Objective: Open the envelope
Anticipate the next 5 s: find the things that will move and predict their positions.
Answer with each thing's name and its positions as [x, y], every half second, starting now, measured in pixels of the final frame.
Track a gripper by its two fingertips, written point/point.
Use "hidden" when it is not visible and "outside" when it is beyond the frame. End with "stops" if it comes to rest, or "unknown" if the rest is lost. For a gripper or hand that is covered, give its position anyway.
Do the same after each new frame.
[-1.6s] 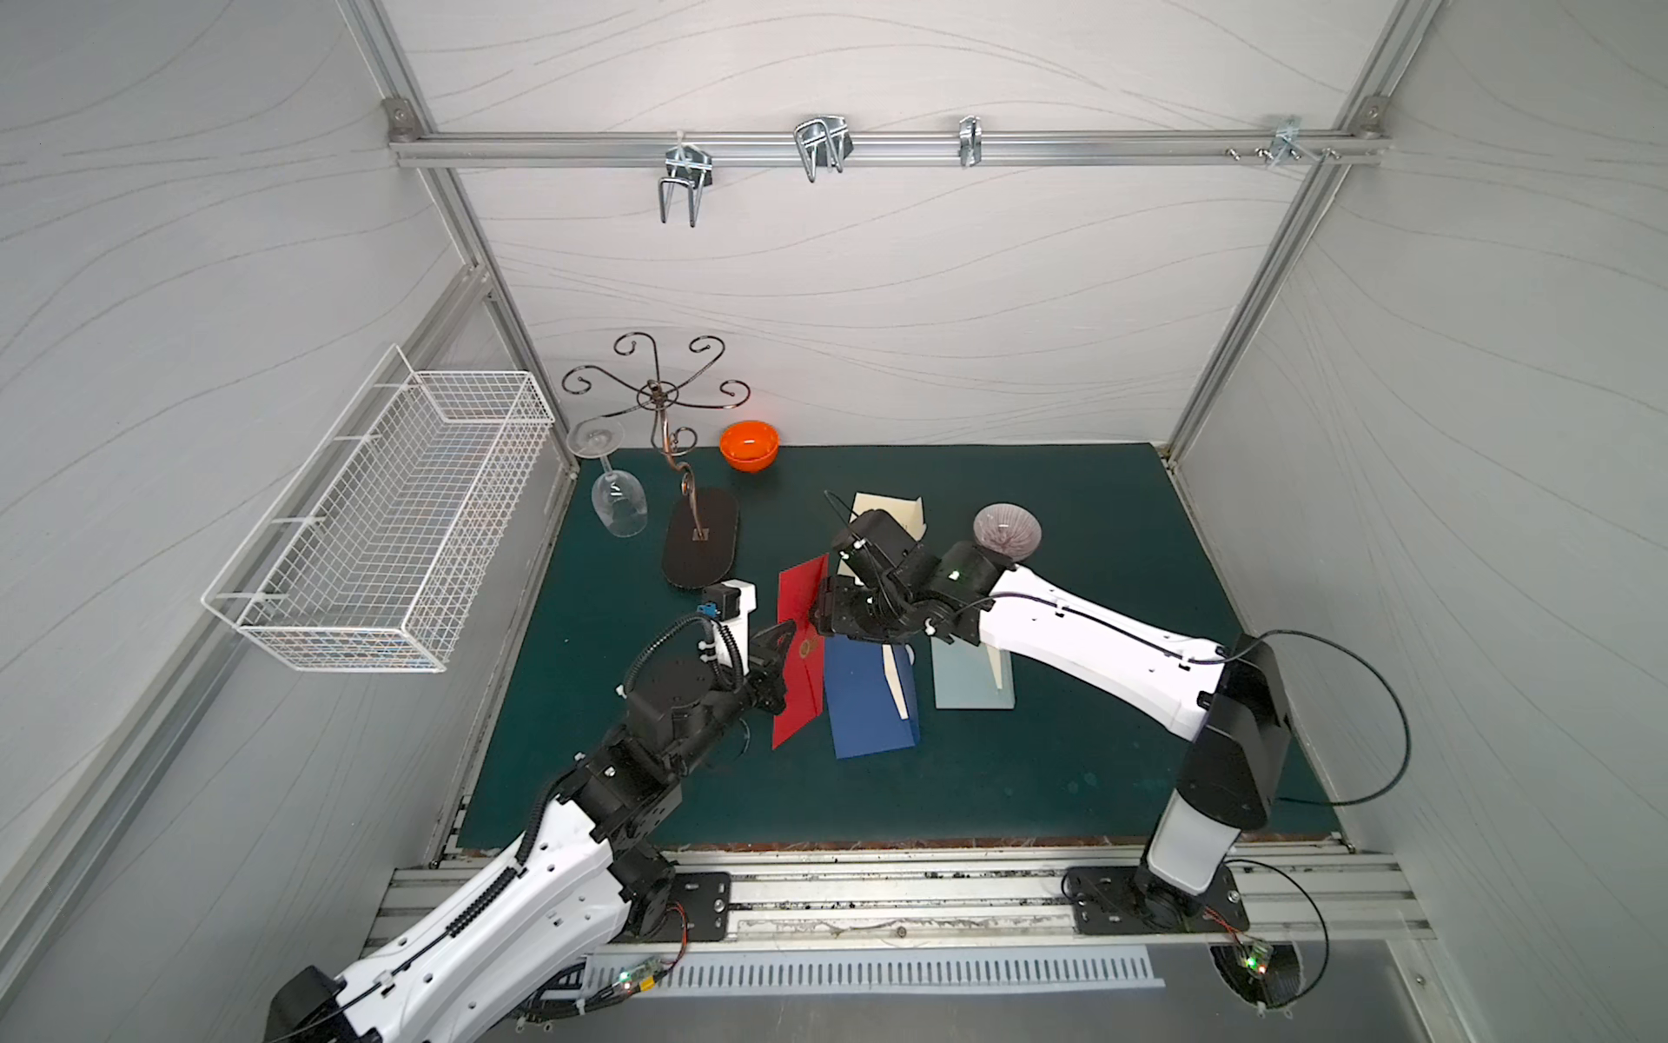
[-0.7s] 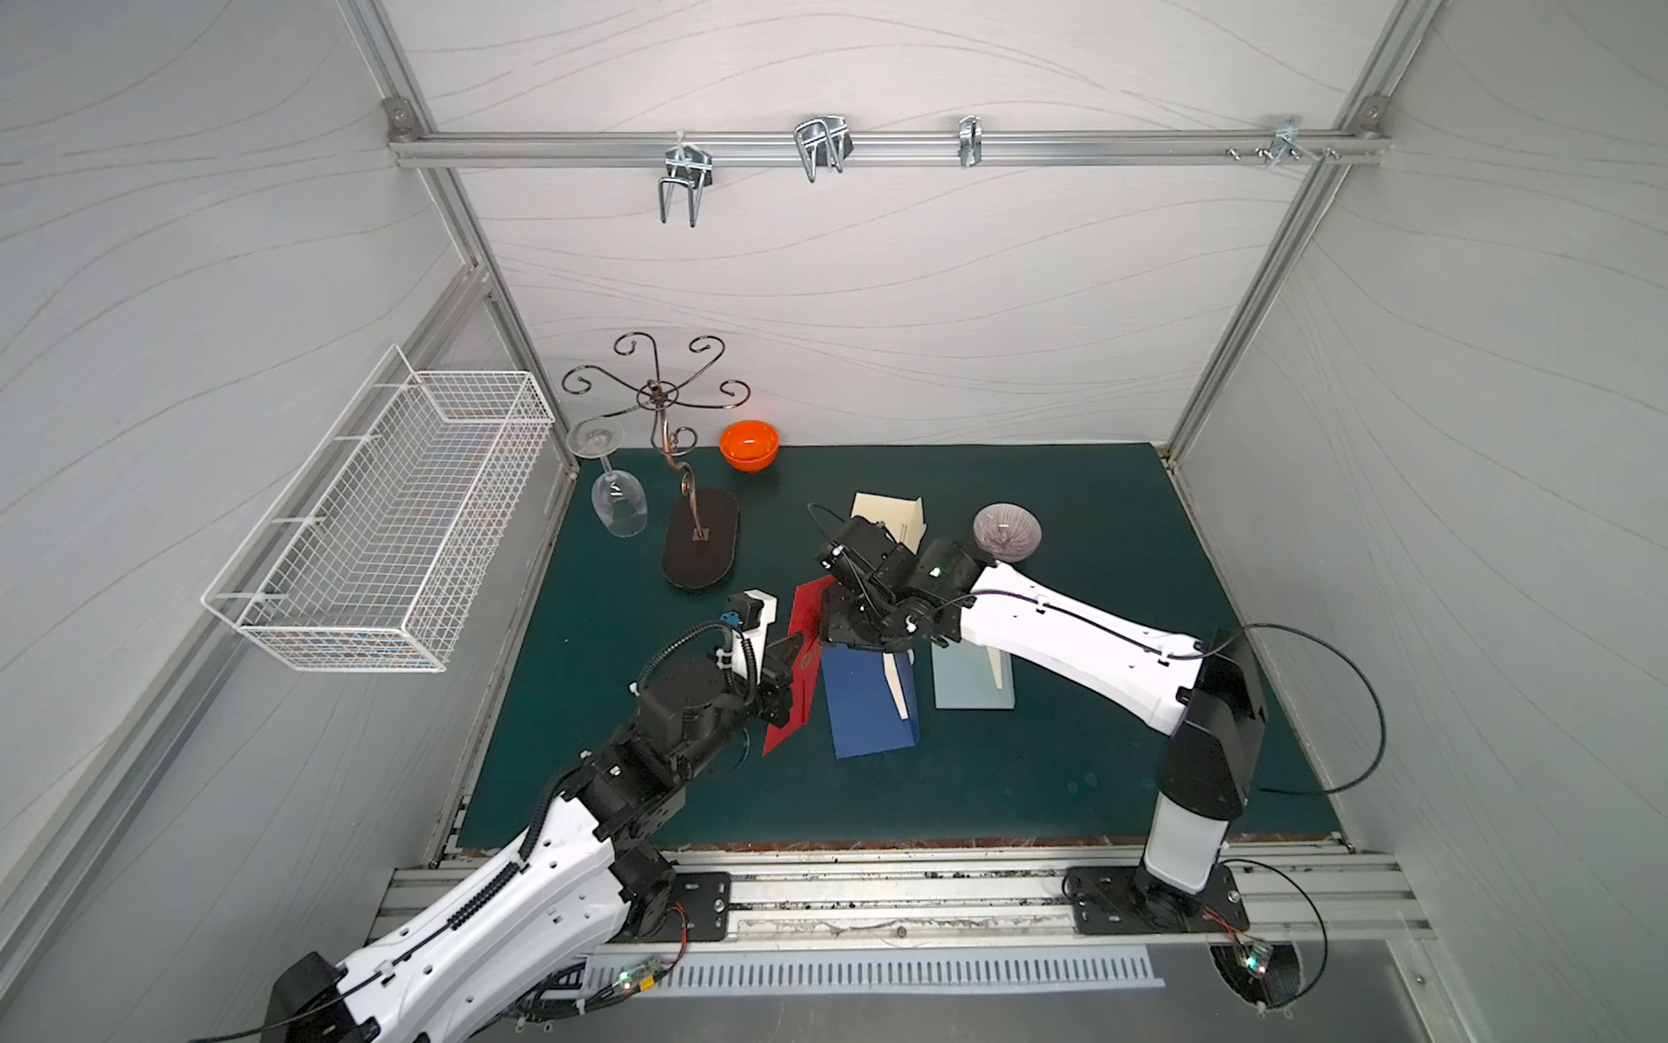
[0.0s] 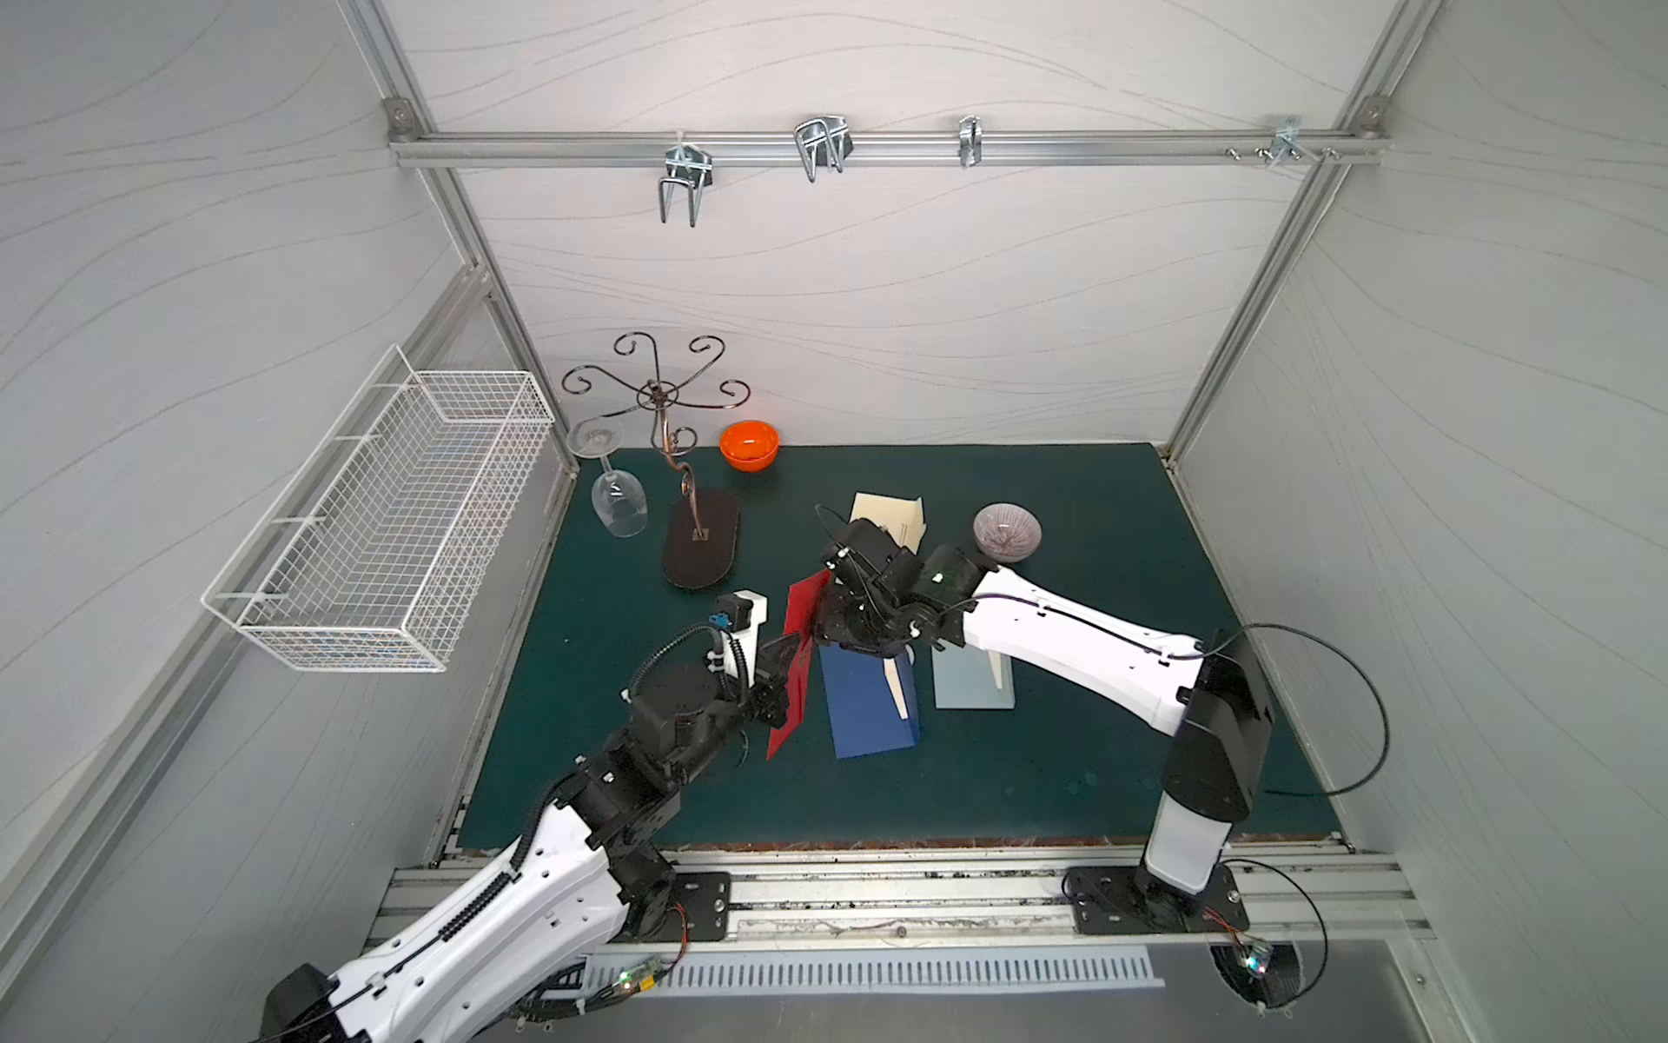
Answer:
robot's left gripper: [797, 636]/[798, 636] [796, 636]/[796, 636] [796, 634]/[796, 634] [797, 635]/[797, 635] [794, 637]/[795, 638] [792, 636]/[793, 636] [793, 638]/[794, 639] [797, 640]/[798, 640] [790, 638]/[791, 638] [766, 614]/[766, 614] [771, 607]/[771, 606]
robot's right gripper: [813, 626]/[850, 634] [811, 622]/[846, 633] [816, 622]/[845, 631] [810, 627]/[838, 634] [814, 631]/[841, 638] [820, 634]/[847, 641] [829, 635]/[859, 642] [843, 629]/[872, 635] [856, 622]/[883, 625] [896, 637]/[925, 632] [877, 653]/[897, 646]

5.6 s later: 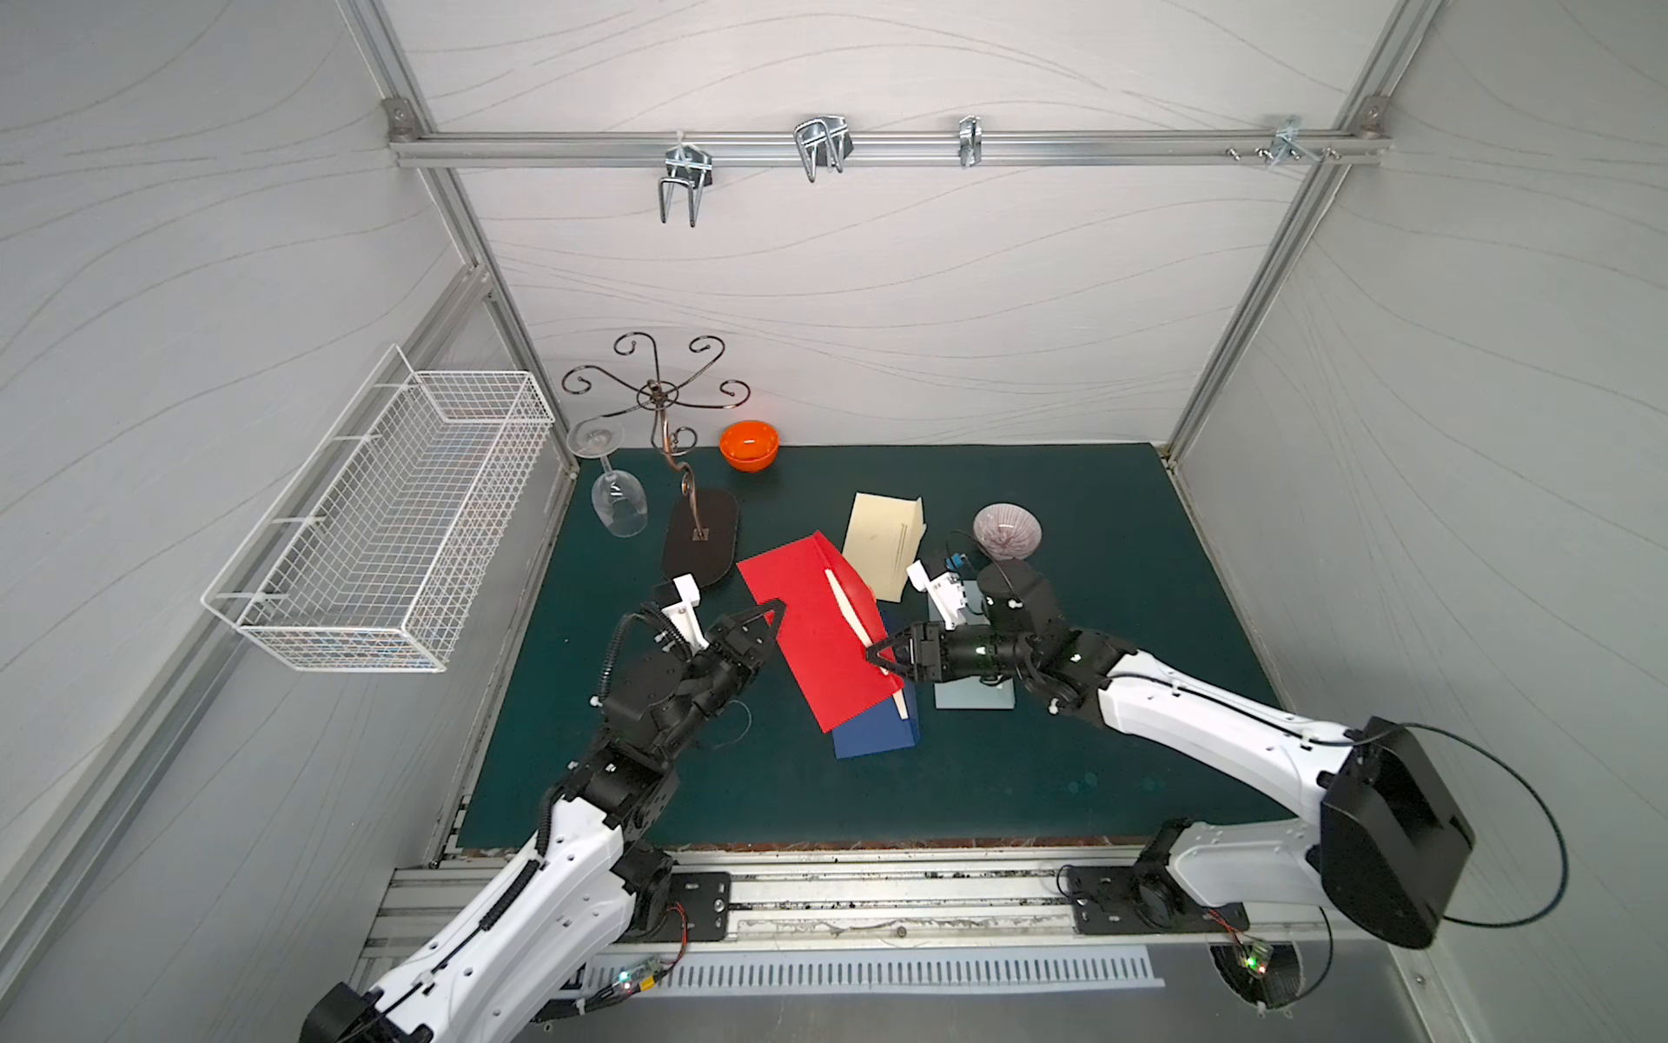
red envelope: [826, 631] [828, 631] [830, 633] [839, 634] [823, 651] [793, 672] [768, 689] [756, 696] stops
robot's left gripper: [780, 603]/[780, 602] [781, 602]/[781, 602] [783, 604]/[783, 604] [781, 618]/[786, 611] [693, 622]/[731, 606] [664, 642]/[704, 624] [677, 650]/[716, 633] [687, 650]/[729, 633] [690, 609]/[755, 592] [606, 612]/[670, 588] [619, 619]/[681, 603]
robot's right gripper: [867, 653]/[884, 650] [876, 636]/[882, 636] [881, 637]/[882, 637] [884, 638]/[884, 638] [857, 642]/[857, 642] [818, 674]/[818, 674] [788, 695]/[791, 696] [812, 669]/[829, 669] [1038, 561]/[1091, 577] [1090, 599]/[1155, 614] [1073, 597]/[1133, 604]

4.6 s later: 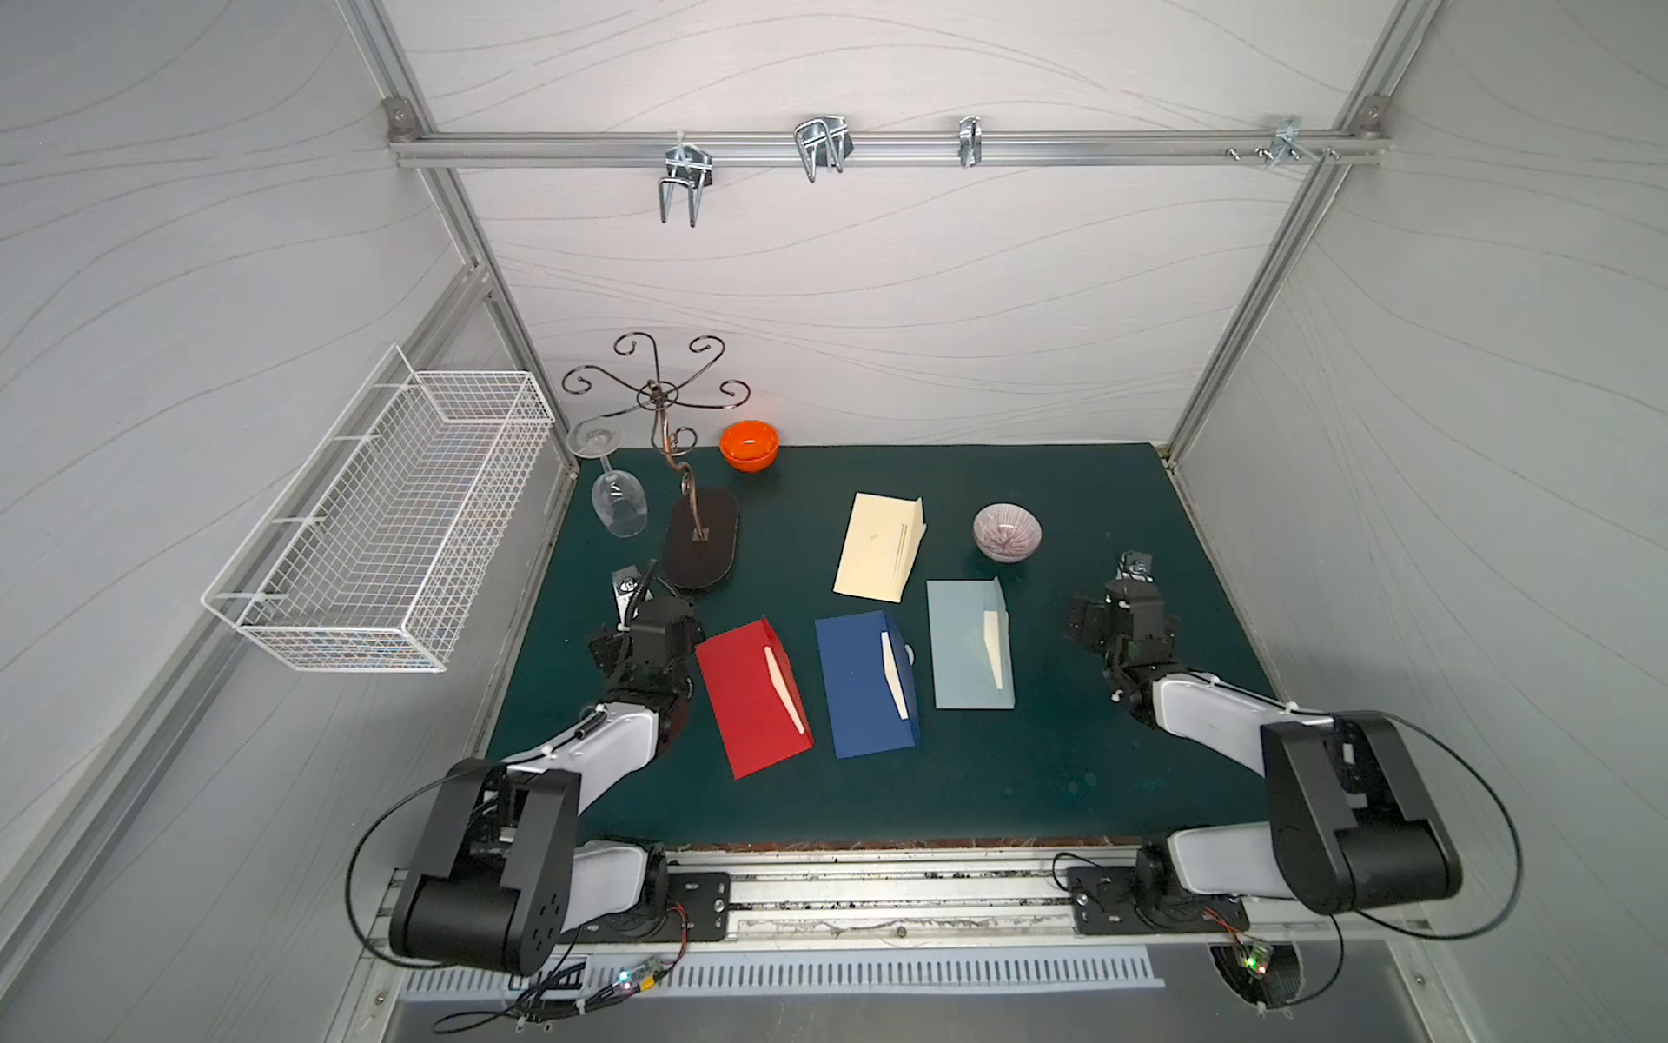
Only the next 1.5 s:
robot's left gripper: [606, 630]/[669, 607] [621, 619]/[682, 603] stops
robot's right gripper: [1082, 601]/[1146, 613] [1063, 613]/[1123, 617] [1068, 578]/[1128, 583] [1068, 578]/[1129, 584]

